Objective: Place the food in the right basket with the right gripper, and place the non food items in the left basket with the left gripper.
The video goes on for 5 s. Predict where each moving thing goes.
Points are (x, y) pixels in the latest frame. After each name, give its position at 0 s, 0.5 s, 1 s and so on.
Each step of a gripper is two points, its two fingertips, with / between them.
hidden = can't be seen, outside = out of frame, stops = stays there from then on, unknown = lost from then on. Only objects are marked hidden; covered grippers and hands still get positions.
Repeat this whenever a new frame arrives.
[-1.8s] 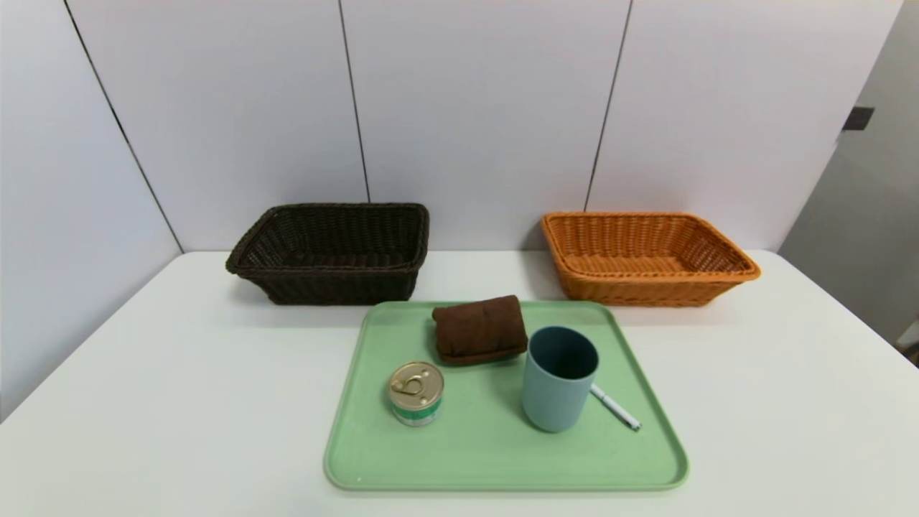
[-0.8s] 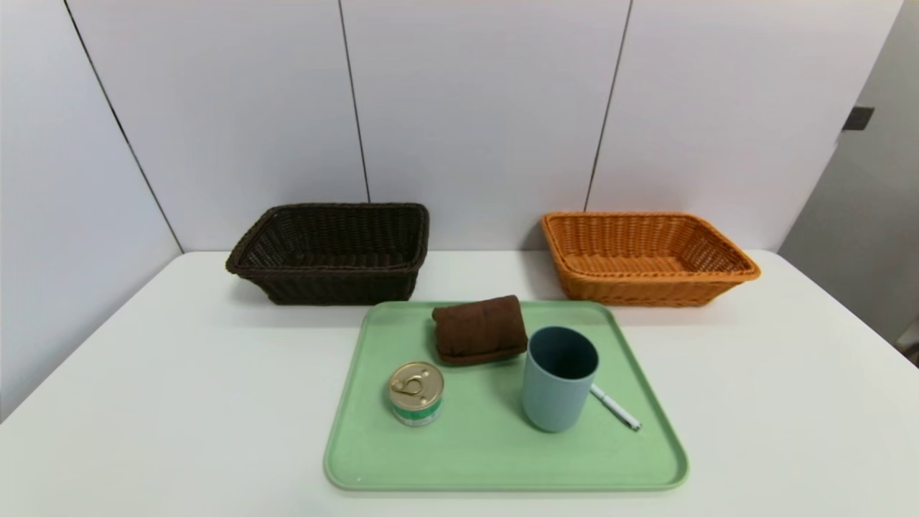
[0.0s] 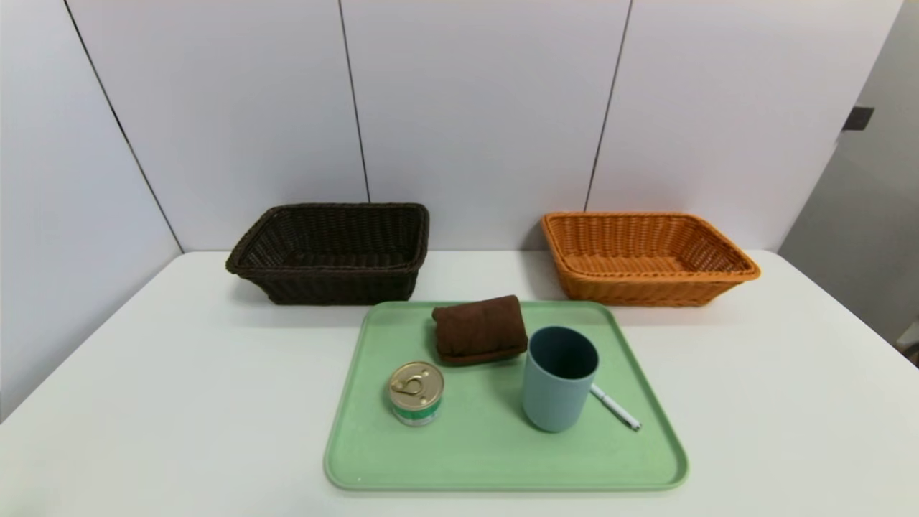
blue-grey cup: (559, 378) (559, 378) (559, 378) (559, 378) (559, 378) (559, 378) (559, 378) (559, 378) (559, 378) (556, 369) (542, 327)
robot's left gripper: outside (18, 396)/(109, 406) (110, 311)/(183, 317) (213, 286)/(269, 305) (360, 294)/(408, 353) (446, 329)/(496, 406) (509, 343)/(561, 422) (530, 356)/(578, 428) (545, 347)/(594, 415) (561, 345)/(610, 411) (572, 353)/(606, 398)
robot's right gripper: outside outside (889, 378)/outside (835, 365)/(903, 340) (805, 373)/(859, 341) (800, 370)/(856, 341) (805, 370)/(862, 342) (818, 376)/(876, 348) (824, 380)/(882, 351) stops

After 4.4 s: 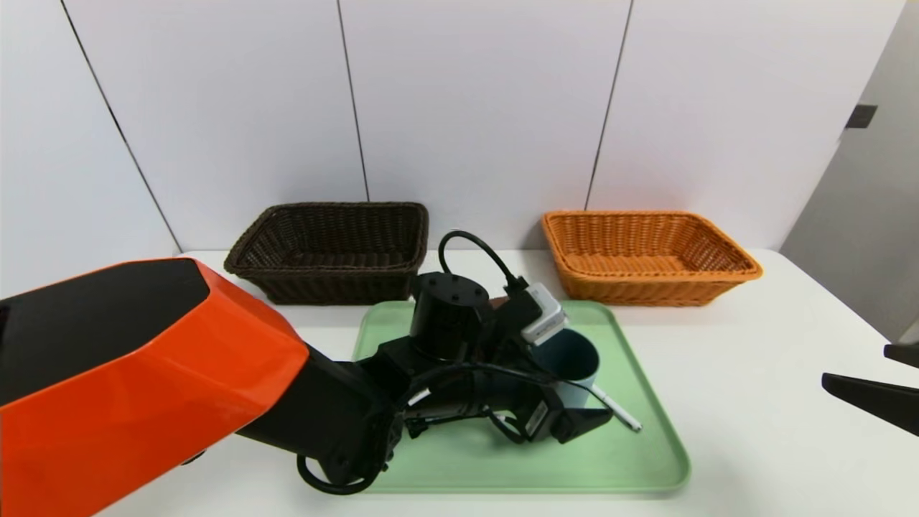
blue-grey cup: (559, 378) (545, 335) (531, 293) (499, 249) (398, 200) (322, 180) (300, 213) (301, 224) (303, 235) stops
robot's left gripper: (557, 343)/(607, 409) (571, 352)/(607, 400) (571, 334)/(607, 379) (509, 221)/(550, 250) (393, 150)/(429, 164) (317, 163)/(350, 172) (298, 201)/(329, 207) (292, 218)/(328, 225) (275, 198)/(319, 205) (250, 131)/(305, 142) (388, 156)/(444, 176)
robot's right gripper: (823, 383)/(882, 355) (823, 386)/(882, 357) (823, 392)/(882, 363) (822, 396)/(880, 366) (820, 402)/(878, 372) (817, 408)/(875, 378) (815, 410)/(874, 380) (812, 415)/(871, 385) (812, 417)/(871, 387) (816, 418)/(875, 390) (823, 426)/(881, 396)

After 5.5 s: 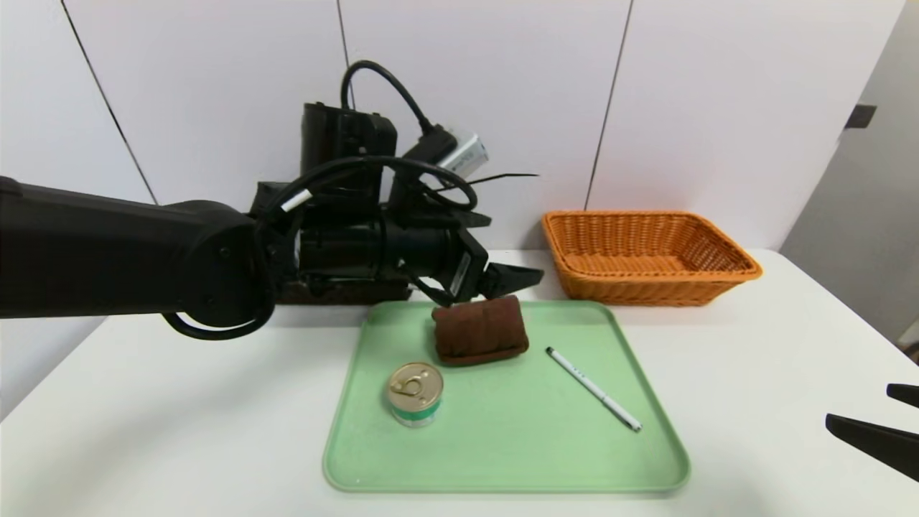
folded brown towel: (480, 330) (480, 330) (480, 330) (480, 330) (482, 329) (486, 309) (485, 269) (451, 237) (410, 245) (369, 253) (363, 256)
robot's left gripper: (488, 225)/(537, 274) (484, 271)/(518, 327) (476, 296)/(511, 348) (474, 308)/(510, 356) (475, 315)/(509, 360) (485, 324)/(497, 339) (487, 263)/(498, 275) (413, 191)/(425, 199) (362, 210)/(373, 216) (351, 223)/(381, 237) (339, 196)/(380, 211)

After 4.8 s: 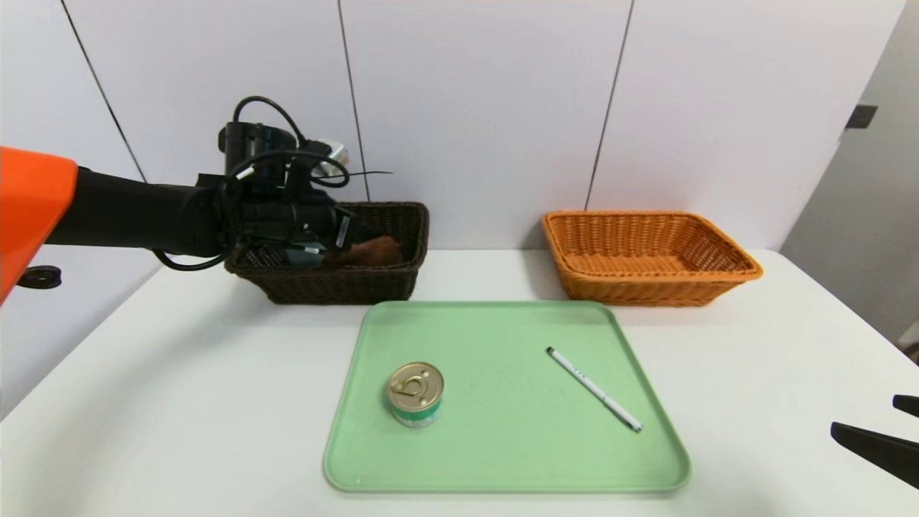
robot's left gripper: (345, 213)/(382, 229) (350, 165)/(397, 181) (453, 201)/(508, 232) (522, 276)/(576, 329) (563, 309)/(606, 375) (596, 337)/(622, 409) (603, 366)/(621, 439) (598, 366)/(616, 436) (593, 366)/(611, 435) (595, 373)/(609, 426) (601, 397)/(602, 399)
robot's right gripper: (831, 433)/(890, 405) (830, 433)/(889, 406) (833, 430)/(892, 403) (832, 433)/(891, 405) (832, 438)/(892, 410) (832, 444)/(891, 415) (826, 456)/(885, 430) (826, 458)/(885, 434) (830, 459)/(889, 435) stops

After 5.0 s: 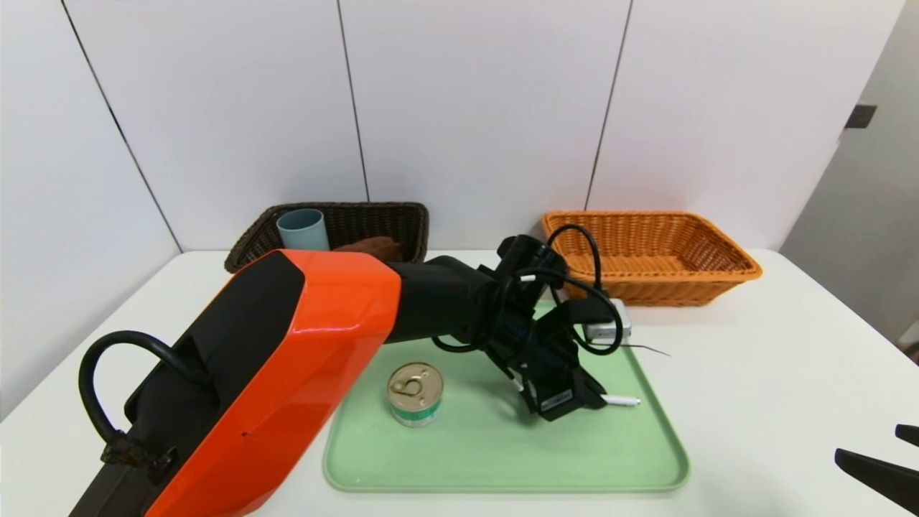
white pen: (579, 395) (575, 388) (566, 350) (533, 240) (482, 237) (430, 242) (378, 247) stops
robot's left gripper: (601, 397)/(602, 399) (600, 393)/(600, 395) (590, 349)/(591, 351) (557, 228)/(559, 229) (431, 171)/(432, 172) (375, 195)/(376, 196) (371, 207)/(386, 219) (352, 172)/(382, 184) (298, 184)/(342, 191) (217, 214)/(267, 232) (118, 222)/(167, 254)
robot's right gripper: (836, 460)/(894, 435) (835, 460)/(893, 435) (835, 459)/(893, 434) (838, 466)/(896, 439) (841, 468)/(899, 441) (842, 469)/(899, 442) (842, 469)/(899, 442) (840, 465)/(897, 437) (795, 396)/(845, 367) (739, 368)/(781, 325) (618, 336)/(656, 292)

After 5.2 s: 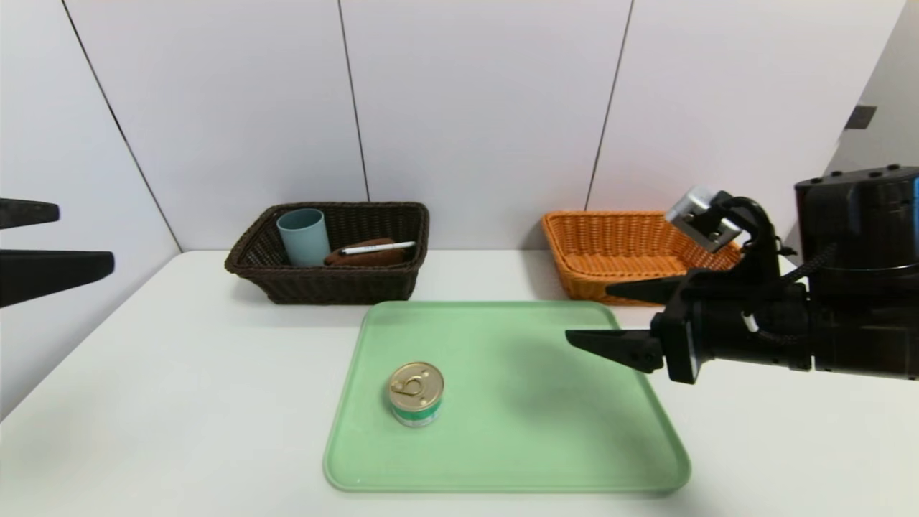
food can with gold lid: (416, 393) (416, 393) (416, 393) (416, 393) (416, 393) (416, 393) (416, 393) (416, 393) (419, 384) (420, 369) (447, 300)
robot's left gripper: (52, 214)/(100, 252) outside outside outside outside outside outside outside outside outside outside
robot's right gripper: (574, 339)/(612, 294) (490, 382)/(528, 326) (462, 406)/(499, 342) (439, 428)/(474, 358) (422, 424)/(457, 357) (405, 424)/(441, 360) (395, 428)/(431, 364) (395, 428)/(432, 366) (401, 408)/(424, 374) (400, 394)/(423, 361) (434, 300)/(460, 276)

